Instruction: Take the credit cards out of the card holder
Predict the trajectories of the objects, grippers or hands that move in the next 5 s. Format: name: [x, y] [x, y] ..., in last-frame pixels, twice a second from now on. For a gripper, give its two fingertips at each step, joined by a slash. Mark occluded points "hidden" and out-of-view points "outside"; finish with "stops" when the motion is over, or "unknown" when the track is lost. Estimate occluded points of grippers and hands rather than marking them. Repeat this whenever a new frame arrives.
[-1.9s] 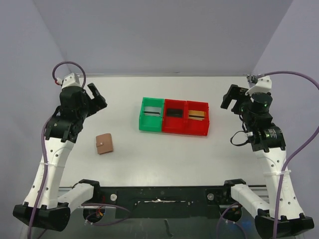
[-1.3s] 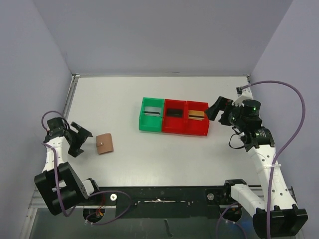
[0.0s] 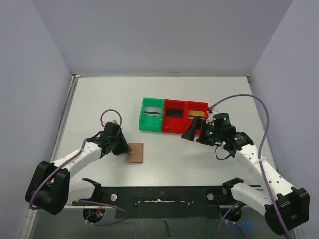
brown leather card holder: [135, 153] [150, 160] [150, 160] [150, 160] [150, 160] [155, 161] [160, 162] [167, 161] stops
robot's left gripper: [128, 150]/[130, 149] [139, 155]/[146, 151] [140, 153]/[148, 151] [143, 160]/[148, 160] [142, 161]/[149, 160] [151, 155]/[155, 155] [153, 159]/[159, 159] [151, 163]/[153, 163] [152, 160]/[161, 160] [155, 159]/[160, 159] [161, 158]/[161, 158]
robot's right gripper: [182, 136]/[195, 141] [168, 150]/[180, 157] [163, 153]/[171, 159] [153, 152]/[159, 156] [155, 154]/[156, 155] [160, 155]/[161, 155] [166, 156]/[167, 157] [174, 156]/[174, 156] stops

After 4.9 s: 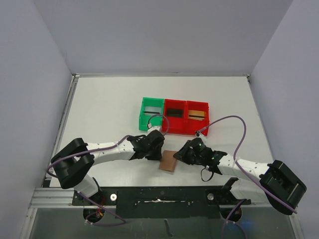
brown leather card holder: [168, 161] [171, 161] [173, 157] [178, 158] [171, 161] [168, 161] [167, 161] [168, 162] [167, 163] [168, 162] [173, 161]
robot's left gripper: [160, 158]/[161, 158] [162, 155]/[162, 155] [168, 152]/[168, 152] [170, 153]/[170, 153] [151, 163]/[151, 163] [149, 161]/[149, 161] [150, 163]/[151, 163] [151, 163]/[151, 163] [146, 165]/[150, 163] [150, 162]/[156, 160] [155, 162]/[158, 161]
robot's right gripper: [174, 156]/[175, 157] [173, 153]/[180, 158] [177, 149]/[185, 155] [183, 149]/[190, 154] [178, 152]/[184, 156] [172, 154]/[178, 158] [167, 155]/[171, 158] [158, 156]/[164, 158] [153, 156]/[160, 160] [159, 154]/[162, 157] [175, 151]/[180, 154]

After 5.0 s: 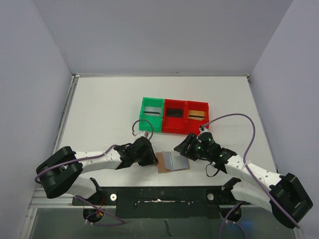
robot's left gripper: [155, 162]/[158, 161] [157, 163]/[158, 163] [159, 163]/[159, 163] [159, 163]/[159, 163] [160, 163]/[160, 163] [160, 163]/[160, 163] stops
robot's right gripper: [174, 149]/[179, 153] [179, 157]/[184, 160] [177, 157]/[180, 159] [176, 155]/[182, 159] [175, 157]/[182, 160] [170, 158]/[176, 159] [177, 154]/[187, 156] [177, 158]/[185, 159] [180, 158]/[182, 158] [175, 158]/[175, 158] [168, 157]/[172, 158]

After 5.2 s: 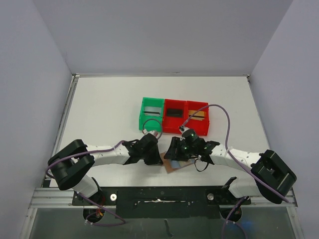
robot's left gripper: [162, 163]/[162, 163] [157, 163]/[161, 162] [162, 159]/[168, 158] [165, 158]/[165, 158] stops
robot's right gripper: [165, 157]/[170, 159] [168, 159]/[171, 162] [170, 160]/[171, 161] [182, 145]/[188, 149] [188, 153]/[192, 155] [185, 156]/[190, 158] [181, 156]/[186, 158] [179, 154]/[184, 156] [185, 155]/[191, 157] stops

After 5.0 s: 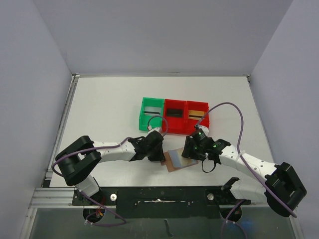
gold credit card with black stripe: [185, 157] [185, 157] [184, 156] [179, 156] [175, 157] [173, 160] stops
robot's left gripper: [165, 159]/[165, 159] [165, 159]/[165, 159] [165, 159]/[165, 159] [165, 160]/[165, 160] [164, 160]/[164, 160] [159, 157]/[164, 157] [168, 153]/[174, 152] [173, 158]/[176, 158] [172, 161]/[173, 161] stops
robot's right gripper: [183, 155]/[190, 157] [183, 157]/[190, 158] [183, 157]/[187, 158] [179, 155]/[184, 156] [166, 155]/[172, 156] [173, 144]/[183, 148] [178, 146]/[185, 149] [179, 152]/[183, 153] [177, 156]/[180, 157] [176, 161]/[179, 161] [178, 160]/[182, 160]

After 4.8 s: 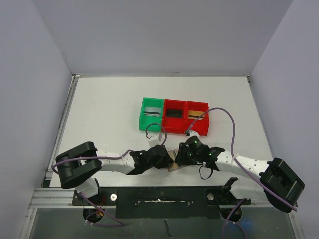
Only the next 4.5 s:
gold credit card with black stripe: [173, 160] [173, 160] [174, 160] [175, 159] [176, 159] [177, 159] [177, 158] [181, 157] stops
robot's right gripper: [176, 161]/[180, 161] [178, 159]/[181, 159] [177, 161]/[180, 161] [179, 159]/[182, 160] [180, 162]/[184, 162] [181, 160]/[183, 161] [182, 159]/[182, 159] [185, 157]/[185, 157] stops

